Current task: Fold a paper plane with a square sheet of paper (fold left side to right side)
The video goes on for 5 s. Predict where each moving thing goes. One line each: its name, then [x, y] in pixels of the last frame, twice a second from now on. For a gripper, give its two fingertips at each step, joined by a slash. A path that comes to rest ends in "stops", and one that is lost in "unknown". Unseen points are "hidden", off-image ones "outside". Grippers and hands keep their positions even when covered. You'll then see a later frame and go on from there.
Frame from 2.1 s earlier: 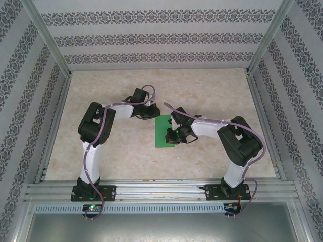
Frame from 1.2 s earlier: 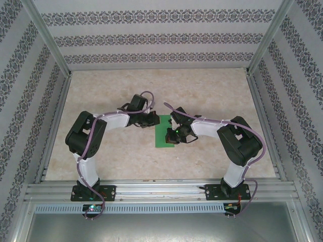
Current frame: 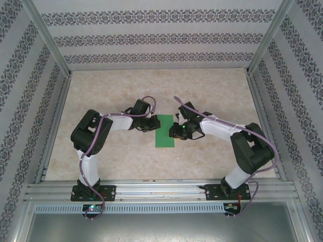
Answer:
robot's left gripper: [160, 127]/[160, 127] [160, 127]/[160, 127] [160, 127]/[160, 127] [160, 127]/[160, 127] [160, 127]/[160, 127] [160, 125]/[161, 125] [159, 135]/[160, 135] [157, 137]/[158, 137] stops
robot's right gripper: [170, 136]/[174, 137] [175, 144]/[180, 146] [173, 146]/[178, 148] [171, 144]/[175, 146] [171, 143]/[175, 145] [171, 144]/[175, 146] [171, 144]/[175, 146] [171, 144]/[175, 146] [172, 141]/[176, 142] [173, 145]/[178, 147] [174, 145]/[179, 147]

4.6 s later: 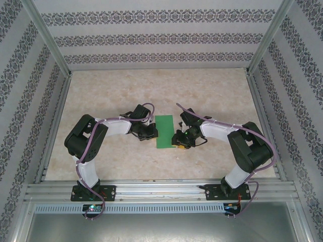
robot's left gripper: [157, 137]/[157, 137] [156, 139]/[156, 139] [155, 139]/[156, 139] [155, 139]/[156, 139] [155, 139]/[156, 139] [155, 139]/[156, 139] [155, 139]/[156, 139] [155, 139]/[156, 139] [155, 139]/[156, 139] [152, 133]/[156, 132] [160, 138]/[168, 143]
robot's right gripper: [173, 145]/[178, 147] [174, 145]/[179, 147] [172, 146]/[177, 148] [169, 147]/[174, 148] [167, 144]/[171, 145] [166, 142]/[171, 143] [165, 136]/[170, 138] [165, 132]/[171, 134] [166, 130]/[170, 132] [169, 130]/[169, 130] [170, 131]/[170, 131]

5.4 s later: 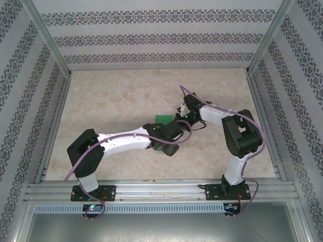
robot's left gripper: [165, 141]/[173, 149] [167, 143]/[168, 145] [165, 141]/[165, 141] [163, 142]/[163, 142] [161, 141]/[162, 141] [159, 140]/[159, 140] [159, 138]/[159, 138] [158, 137]/[158, 137] stops
robot's right gripper: [170, 131]/[170, 131] [170, 131]/[170, 131] [171, 122]/[176, 125] [181, 134]/[182, 134] [169, 148]/[169, 148] stops

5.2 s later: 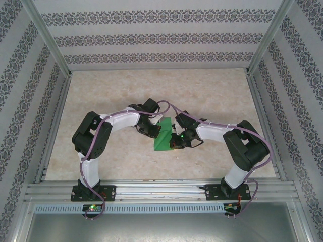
robot's left gripper: [156, 137]/[156, 137] [156, 137]/[156, 137] [156, 138]/[156, 138] [156, 138]/[156, 138] [156, 138]/[156, 138] [156, 138]/[156, 138] [156, 138]/[156, 138] [156, 137]/[156, 138] [155, 129]/[159, 130] [157, 145]/[158, 145] [161, 148]/[161, 149]
robot's right gripper: [171, 148]/[171, 148] [171, 148]/[171, 148] [169, 140]/[169, 140] [163, 140]/[163, 140] [162, 137]/[162, 137] [162, 138]/[162, 138] [163, 139]/[163, 139] stops

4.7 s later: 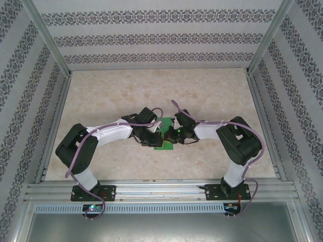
robot's right gripper: [164, 140]/[164, 140] [164, 140]/[164, 140] [164, 140]/[164, 140] [164, 140]/[164, 140] [164, 140]/[164, 140] [164, 140]/[164, 140] [163, 139]/[163, 139] [162, 140]/[162, 140] [162, 140]/[162, 140] [165, 138]/[165, 138] [172, 134]/[172, 134]

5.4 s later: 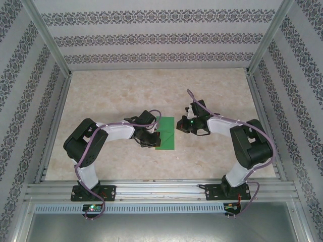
robot's left gripper: [159, 146]/[159, 146] [159, 146]/[159, 146] [159, 146]/[159, 146] [162, 142]/[162, 142] [164, 142]/[164, 142] [165, 141]/[165, 141] [163, 143]/[163, 143] [161, 145]/[161, 145] [160, 144]/[160, 144] [160, 147]/[160, 147] [159, 147]/[159, 147]
robot's right gripper: [177, 128]/[177, 128] [167, 134]/[167, 134] stops

